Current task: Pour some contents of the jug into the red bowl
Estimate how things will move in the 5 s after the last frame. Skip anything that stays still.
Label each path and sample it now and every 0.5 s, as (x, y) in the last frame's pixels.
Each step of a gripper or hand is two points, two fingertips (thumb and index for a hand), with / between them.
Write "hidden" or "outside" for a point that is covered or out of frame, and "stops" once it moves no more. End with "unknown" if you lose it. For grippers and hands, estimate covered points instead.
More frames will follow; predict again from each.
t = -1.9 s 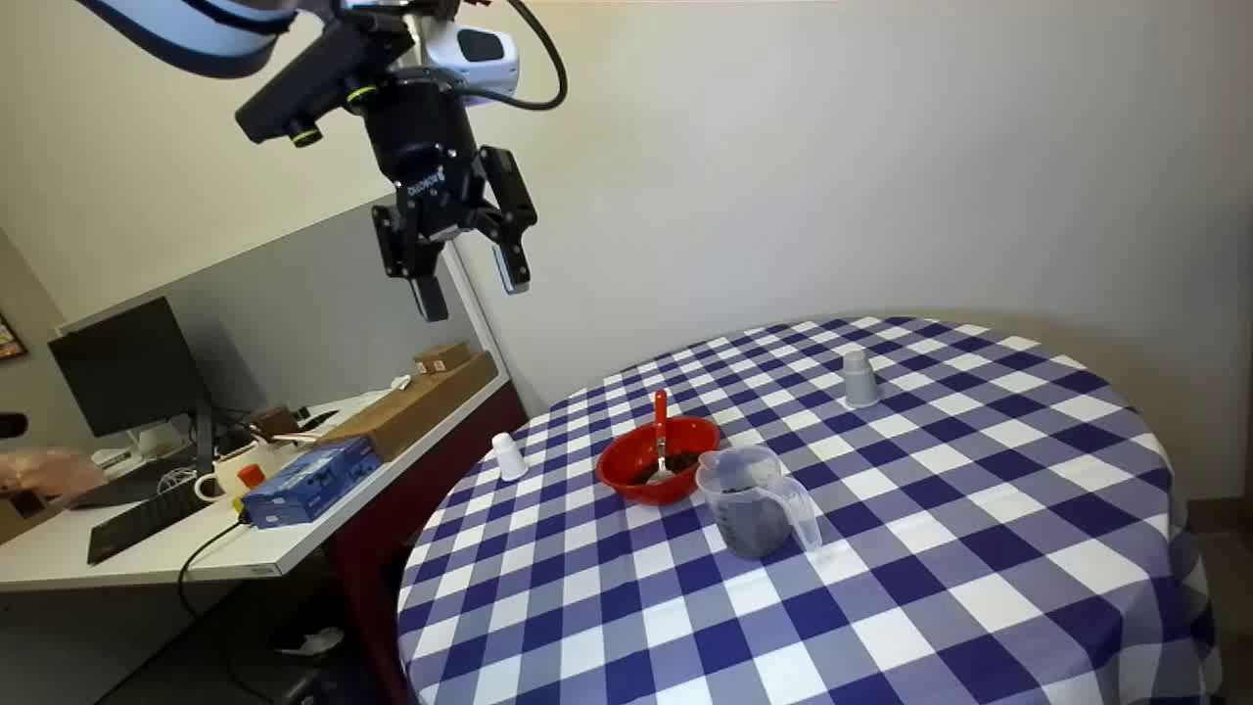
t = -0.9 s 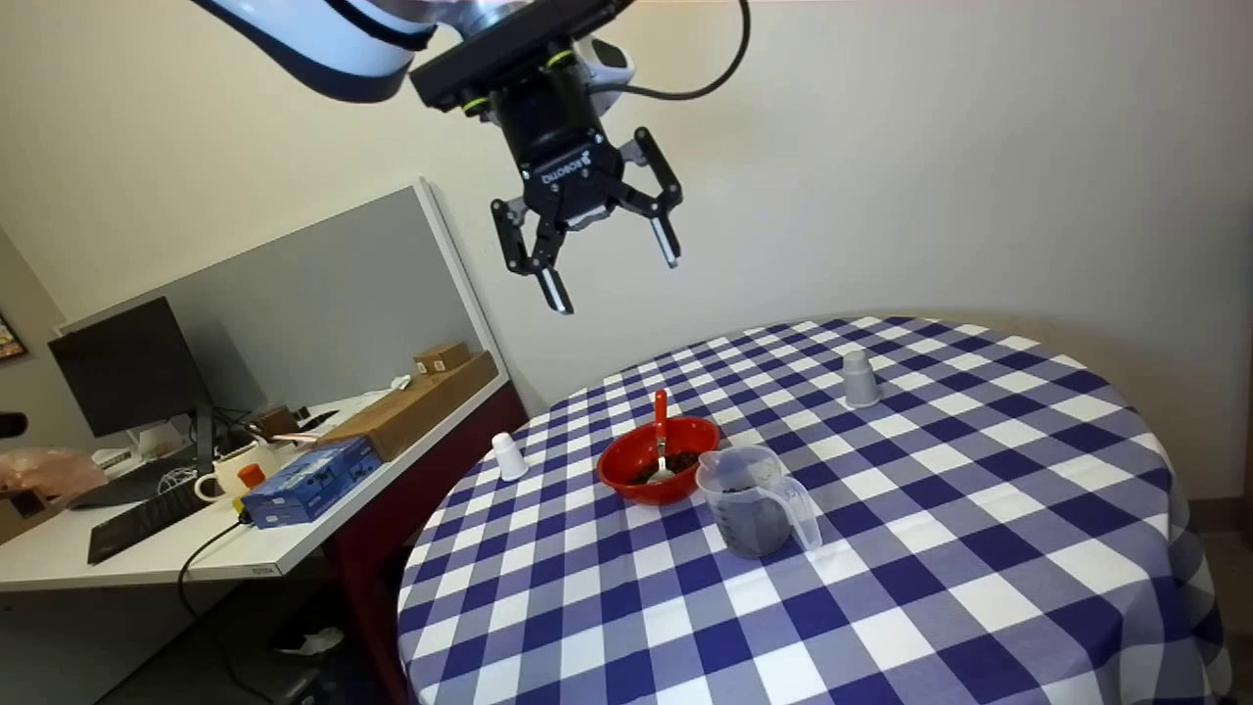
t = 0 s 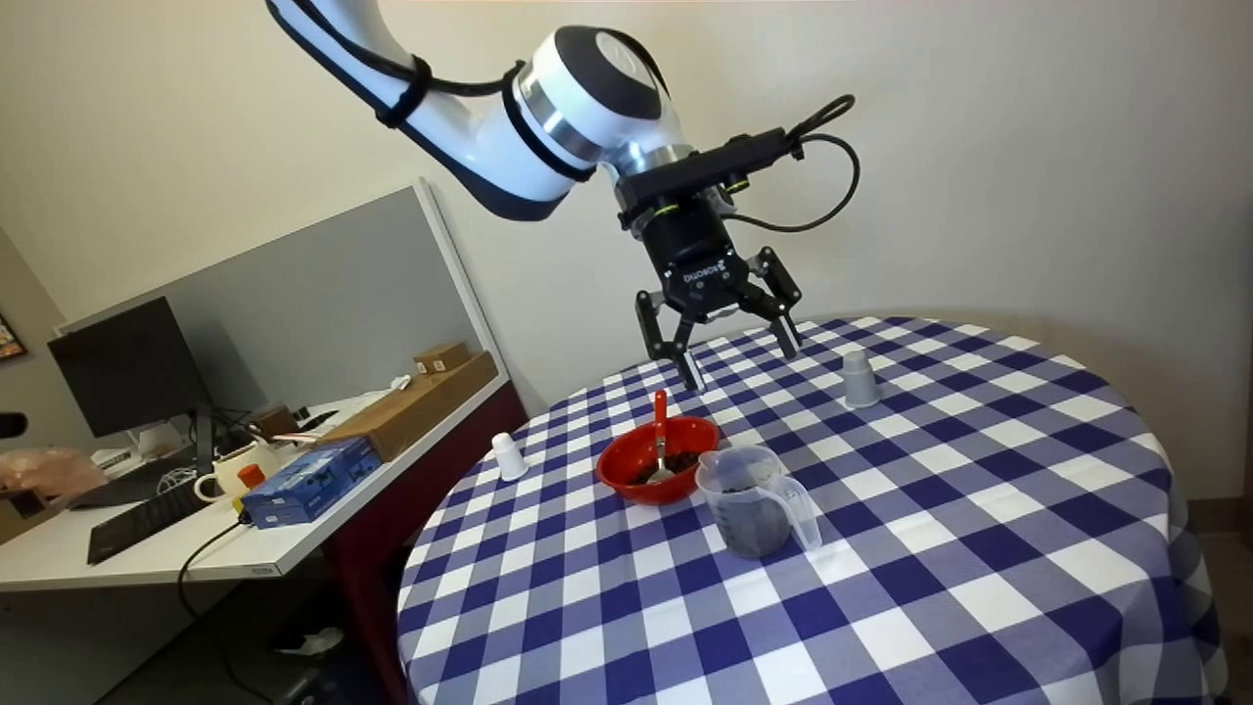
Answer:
clear plastic jug with dark contents: (754, 501) (754, 501) (754, 501) (754, 501) (754, 501) (758, 491) stops
gripper: (794, 356)/(708, 392) (807, 412)/(724, 444) (825, 440)/(741, 473) (829, 463)/(744, 495) (825, 487)/(765, 510) (810, 499)/(785, 508) (810, 496)/(783, 506) (799, 478)/(776, 487) (808, 456)/(747, 481) (814, 447)/(736, 479) (825, 450)/(749, 480)

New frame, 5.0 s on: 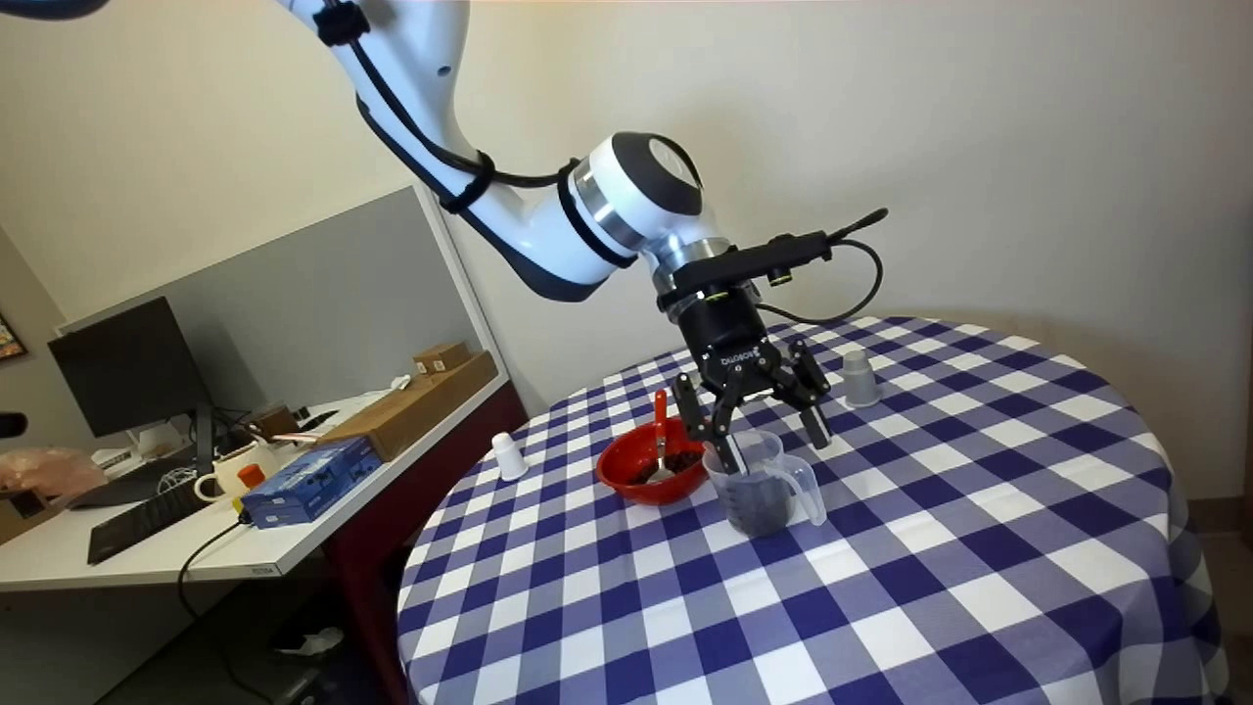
clear plastic jug with dark contents: (758, 482) (758, 482) (758, 482) (758, 480) (758, 479) (758, 478) (758, 478) (758, 478) (760, 474) (752, 428) (738, 358)
human hand: (63, 503)/(104, 480) (63, 503)/(104, 480) (63, 503)/(104, 480) (63, 503)/(104, 480) (63, 503)/(104, 480) (61, 505)/(101, 481) (51, 514)/(85, 489) (45, 519)/(75, 493) (27, 529)/(61, 511) outside outside
gripper: (825, 450)/(749, 480) (824, 442)/(748, 475) (822, 459)/(766, 484) (812, 474)/(791, 483) (812, 473)/(792, 482) (826, 458)/(768, 484) (824, 453)/(752, 484) (820, 471)/(768, 494) (809, 479)/(787, 489) (800, 419)/(782, 431) (776, 312)/(766, 326)

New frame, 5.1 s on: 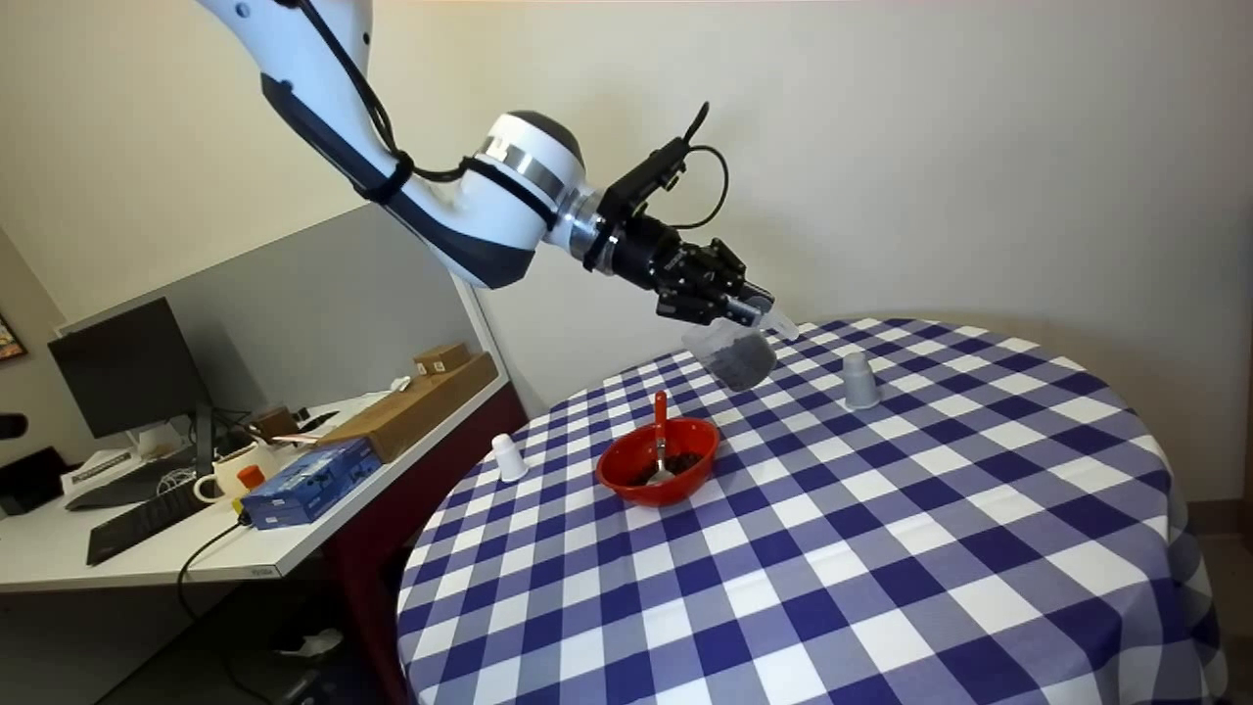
clear plastic jug with dark contents: (736, 349) (711, 351) (691, 351) (688, 348) (686, 345) (680, 339) (673, 332) (668, 325) (668, 323) (678, 329) (716, 352)
gripper: (772, 306)/(763, 319) (727, 302)/(725, 315) (693, 303)/(697, 314) (687, 299)/(693, 309) (672, 301)/(680, 310) (655, 295)/(664, 304) (648, 286)/(657, 295) (640, 281)/(651, 290) (638, 280)/(648, 289) (646, 282)/(656, 291) (701, 307)/(708, 322)

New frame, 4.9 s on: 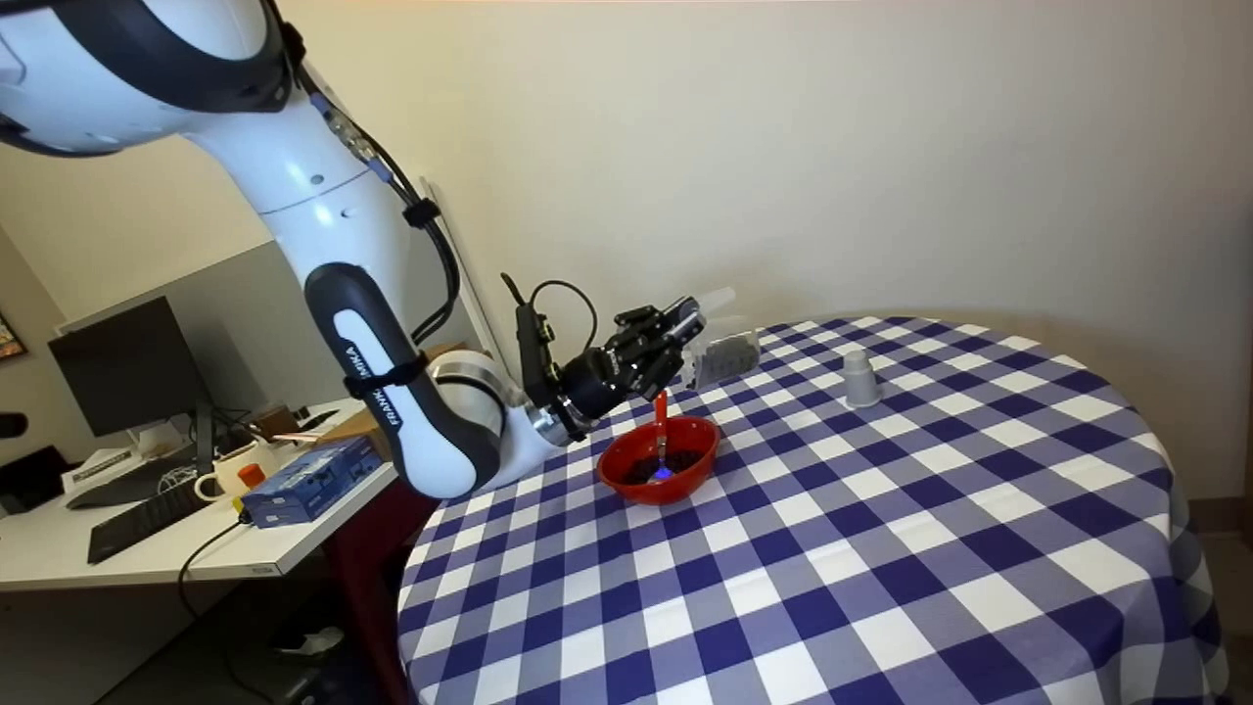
clear plastic jug with dark contents: (713, 349) (738, 371) (756, 387) (770, 400) (785, 413) (787, 425) (787, 437) (798, 446) (811, 454) stops
gripper: (694, 303)/(701, 317) (731, 330)/(734, 349) (775, 333)/(770, 352) (826, 327)/(813, 343) (831, 388)/(811, 400) (801, 455)/(777, 458) (817, 461)/(791, 463) (840, 457)/(812, 460) (842, 474)/(808, 478) (856, 428)/(773, 438) (751, 292)/(670, 307)

